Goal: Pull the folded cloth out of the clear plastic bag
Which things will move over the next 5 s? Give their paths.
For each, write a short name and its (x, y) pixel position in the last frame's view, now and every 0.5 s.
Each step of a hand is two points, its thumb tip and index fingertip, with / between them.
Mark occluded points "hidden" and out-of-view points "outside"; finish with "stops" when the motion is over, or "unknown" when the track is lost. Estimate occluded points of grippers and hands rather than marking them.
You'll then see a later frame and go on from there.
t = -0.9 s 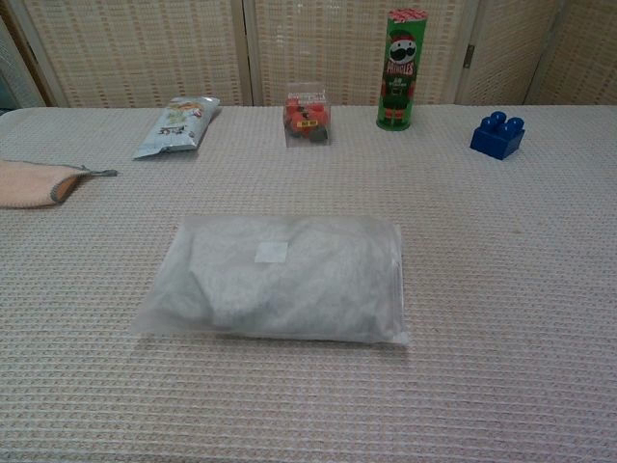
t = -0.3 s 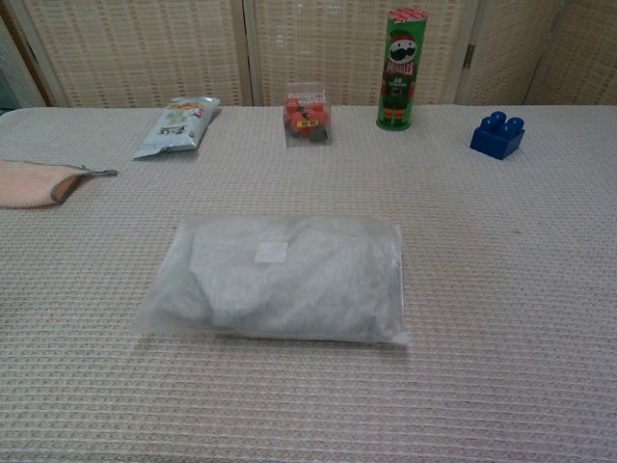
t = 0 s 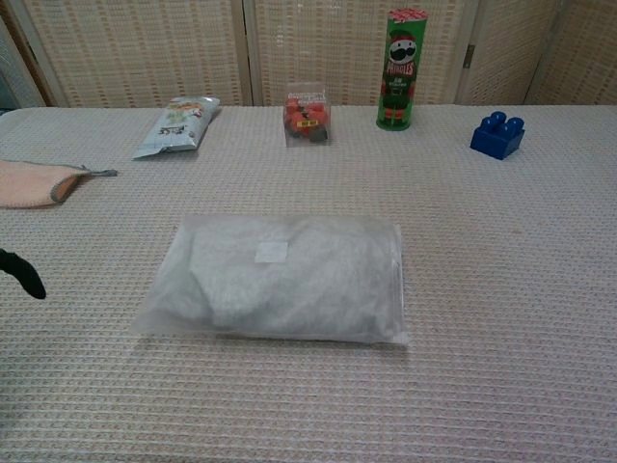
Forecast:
left robot hand: (0, 352)/(42, 297) (99, 358)/(109, 319) (148, 342)/(162, 310) (145, 340)/(159, 297) (149, 342)/(163, 299) (163, 339)/(172, 307) (164, 325)/(166, 310) (163, 321)/(162, 313) (162, 320)/(161, 312) (164, 315)/(162, 307) (167, 309)/(164, 300)
right robot hand: outside outside outside outside outside outside outside outside (530, 301)/(526, 279) (490, 285)/(489, 264) (436, 271)/(436, 252)

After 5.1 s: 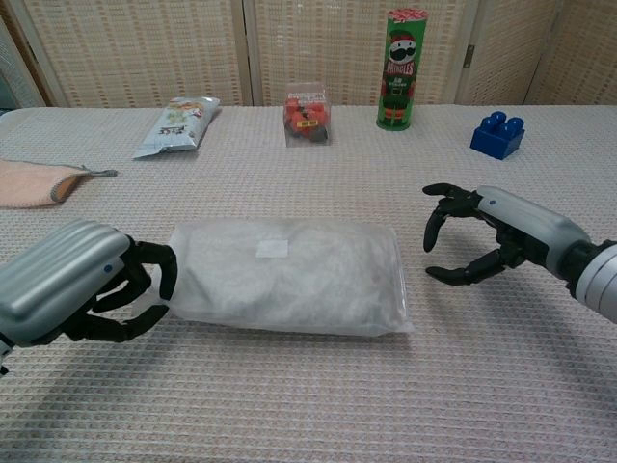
clear plastic bag: (282, 276) (284, 274) (282, 272) (278, 269) (273, 266) (263, 264) (230, 259) (179, 248) (157, 243) (163, 253) (166, 258)
folded light gray cloth: (287, 276) (289, 274) (286, 272) (281, 269) (276, 266) (292, 264) (361, 265) (460, 257) (514, 247) (514, 251) (514, 253)
left robot hand: (168, 308)/(165, 299) (171, 302)/(168, 293) (171, 299)/(168, 291) (170, 296)/(167, 288) (166, 291)/(164, 283) (150, 281)/(148, 274) (110, 264)/(110, 257) (55, 244)/(55, 237) (27, 238)/(27, 231) outside outside
right robot hand: (426, 270)/(427, 251) (411, 272)/(412, 254) (385, 276)/(384, 255) (376, 276)/(373, 254) (371, 273)/(369, 256) (399, 256)/(400, 243) (479, 226)/(481, 215) (541, 212)/(540, 202) outside outside outside

